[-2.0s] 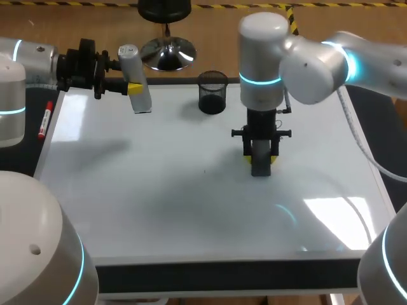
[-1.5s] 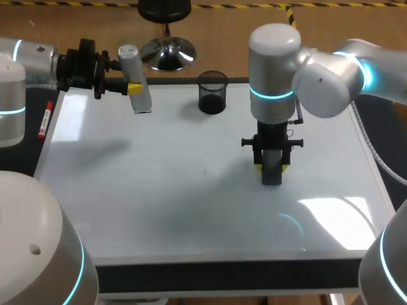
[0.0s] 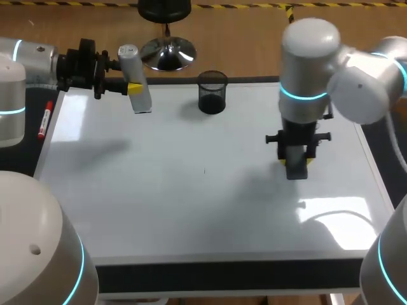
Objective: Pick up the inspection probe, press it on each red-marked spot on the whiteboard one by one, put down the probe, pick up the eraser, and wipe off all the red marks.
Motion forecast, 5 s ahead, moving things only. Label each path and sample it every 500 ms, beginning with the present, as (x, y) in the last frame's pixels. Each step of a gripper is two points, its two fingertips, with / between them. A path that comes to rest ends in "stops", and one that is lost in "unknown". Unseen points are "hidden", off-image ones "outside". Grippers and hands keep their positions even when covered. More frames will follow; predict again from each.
dark gray eraser: (295, 158) (311, 158) (327, 157) stops
light gray inspection probe: (135, 79) (135, 79) (135, 79) (135, 79) (135, 79) (135, 79) (135, 79) (135, 79) (135, 79) (142, 77) (151, 73)
robot's left gripper: (143, 71)/(142, 84) (143, 71)/(142, 84) (143, 71)/(142, 84) (143, 71)/(142, 84) (143, 71)/(142, 84) (143, 71)/(142, 84) (143, 71)/(142, 84) (143, 71)/(142, 84) (143, 71)/(142, 84) (150, 71)/(149, 84) (159, 66)/(157, 79)
robot's right gripper: (286, 164)/(304, 163) (315, 162)/(332, 162) (321, 162)/(337, 164) (318, 162)/(334, 163) (309, 161)/(339, 163) (309, 153)/(341, 155) (309, 145)/(342, 146) (307, 142)/(341, 141) stops

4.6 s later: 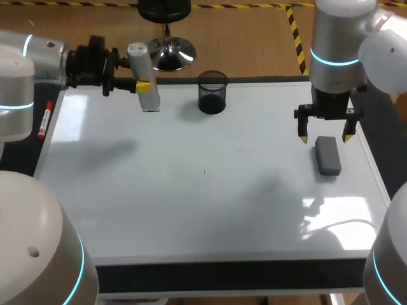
light gray inspection probe: (144, 77) (153, 72) (171, 69) (184, 64) (199, 56) (211, 46) (220, 40) (220, 41) (215, 45) (211, 48) (212, 52)
robot's left gripper: (153, 70)/(151, 83) (161, 65)/(159, 78) (180, 63)/(177, 75) (194, 58)/(191, 70) (209, 50)/(205, 62) (221, 40)/(218, 53) (230, 33)/(227, 46) (230, 33)/(228, 45) (221, 35)/(219, 47) (220, 43)/(217, 54) (220, 46)/(218, 58)

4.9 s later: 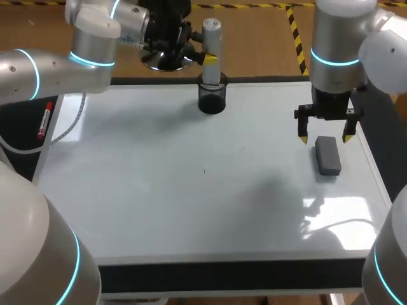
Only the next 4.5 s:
light gray inspection probe: (212, 51) (212, 55) (210, 61) (208, 68) (208, 74) (208, 77) (207, 78) stops
robot's left gripper: (220, 46)/(218, 57) (220, 50)/(218, 61) (218, 56)/(216, 67) (216, 62)/(215, 73) (216, 69)/(214, 80) (216, 75)/(214, 84) (216, 74)/(215, 84) (215, 74)/(214, 84) (215, 66)/(213, 83) (215, 58)/(212, 76)

